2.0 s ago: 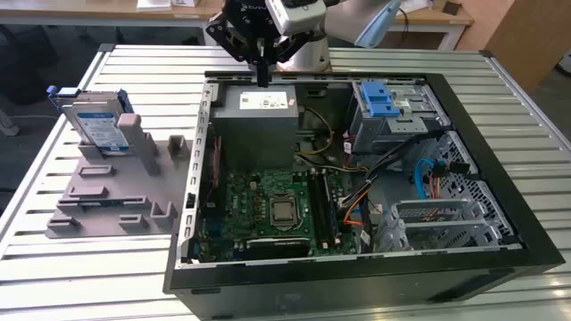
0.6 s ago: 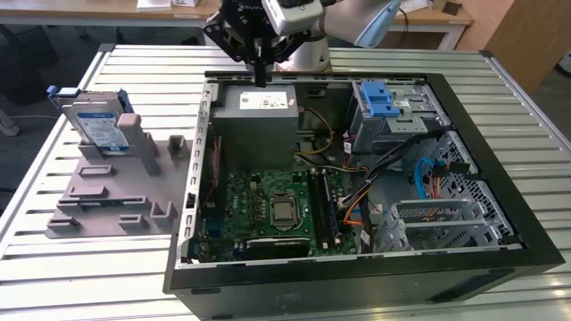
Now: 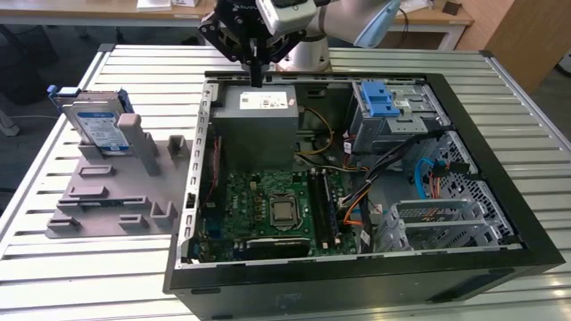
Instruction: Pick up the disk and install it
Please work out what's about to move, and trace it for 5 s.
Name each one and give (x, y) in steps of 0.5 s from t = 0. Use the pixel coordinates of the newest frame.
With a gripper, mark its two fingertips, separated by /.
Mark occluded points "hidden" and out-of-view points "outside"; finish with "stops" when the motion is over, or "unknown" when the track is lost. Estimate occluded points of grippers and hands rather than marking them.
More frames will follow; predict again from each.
gripper: (256, 84)/(256, 84) (254, 84)/(254, 84) (252, 84)/(251, 84) (249, 85)/(249, 85) (247, 85)/(246, 85) (244, 85)/(244, 85) (242, 85)/(241, 85) (239, 85)/(239, 85) (237, 85)/(237, 85) stops

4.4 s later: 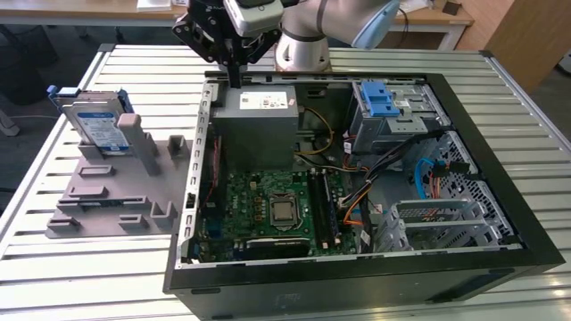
gripper: (236, 85)/(235, 85) (234, 85)/(233, 85) (231, 85)/(231, 85) (228, 85)/(228, 85) (224, 85)/(223, 85) (219, 84)/(218, 84) (214, 84)/(214, 84) (210, 83)/(209, 83) (206, 83)/(206, 83) (202, 82)/(201, 82) (197, 82)/(196, 82)

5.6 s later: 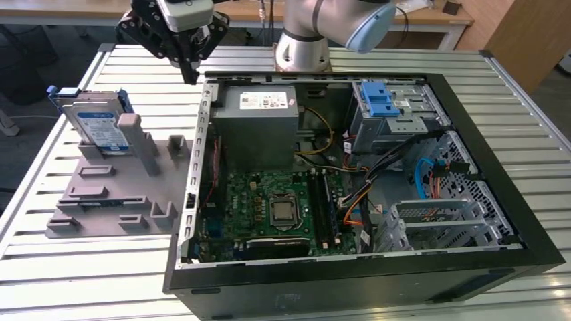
gripper: (191, 81)/(191, 81) (188, 81)/(187, 81) (184, 81)/(183, 81) (180, 81)/(179, 81) (176, 81)/(176, 81) (172, 81)/(172, 81) (169, 81)/(168, 81) (165, 81)/(164, 81) (161, 81)/(160, 81) (156, 81)/(156, 81) (152, 81)/(152, 81)

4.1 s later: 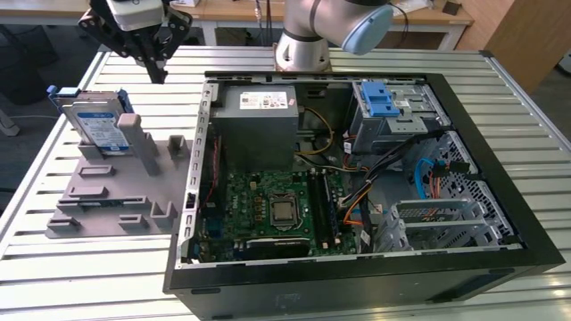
gripper: (160, 81)/(159, 81) (156, 81)/(155, 81) (152, 81)/(151, 81) (147, 81)/(147, 81) (143, 81)/(142, 81) (135, 81)/(135, 81) (131, 82)/(131, 82) (127, 83)/(127, 83) (123, 84)/(122, 84) (119, 83)/(118, 83) (115, 83)/(114, 83)

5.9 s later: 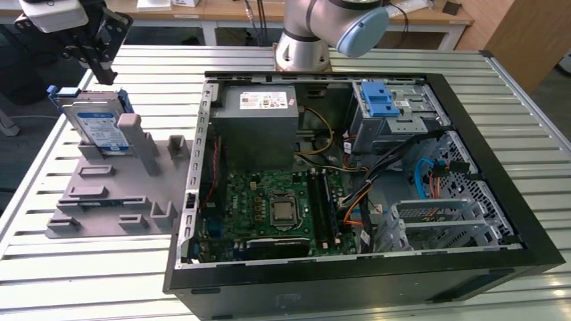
gripper: (108, 82)/(108, 82) (106, 80)/(105, 80) (103, 79)/(103, 79) (101, 78)/(100, 78) (97, 77)/(97, 77) (94, 76)/(93, 76) (90, 76)/(90, 76) (88, 76)/(87, 76) (85, 76)/(84, 76) (82, 76)/(81, 76) (79, 77)/(79, 77)

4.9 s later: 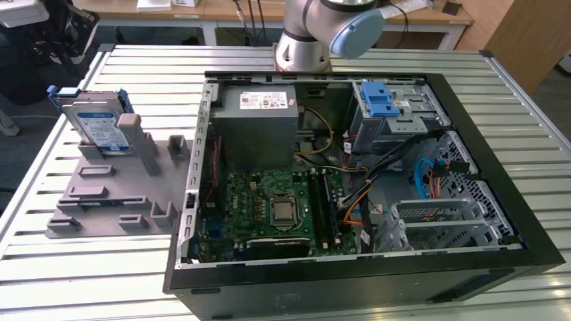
gripper: (80, 76)/(80, 76) (77, 77)/(77, 77) (74, 79)/(73, 79) (70, 79)/(70, 79) (66, 79)/(66, 79) (63, 78)/(63, 78) (60, 78)/(60, 78) stops

